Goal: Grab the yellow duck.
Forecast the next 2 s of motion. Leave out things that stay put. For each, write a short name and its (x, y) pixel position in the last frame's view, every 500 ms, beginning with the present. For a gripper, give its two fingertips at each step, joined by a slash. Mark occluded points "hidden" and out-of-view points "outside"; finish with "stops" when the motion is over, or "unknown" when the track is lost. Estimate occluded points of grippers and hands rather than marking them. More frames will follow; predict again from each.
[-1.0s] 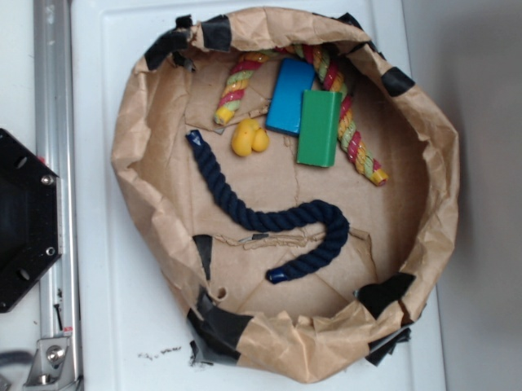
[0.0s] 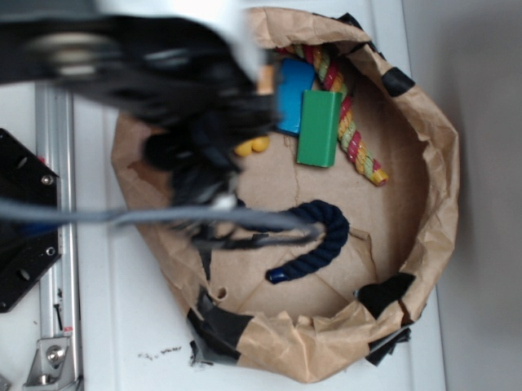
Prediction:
robot's right gripper: (221, 78)/(220, 184) (246, 67)/(242, 165) (253, 59)/(253, 154) (275, 67)/(268, 147) (267, 81)/(259, 151)

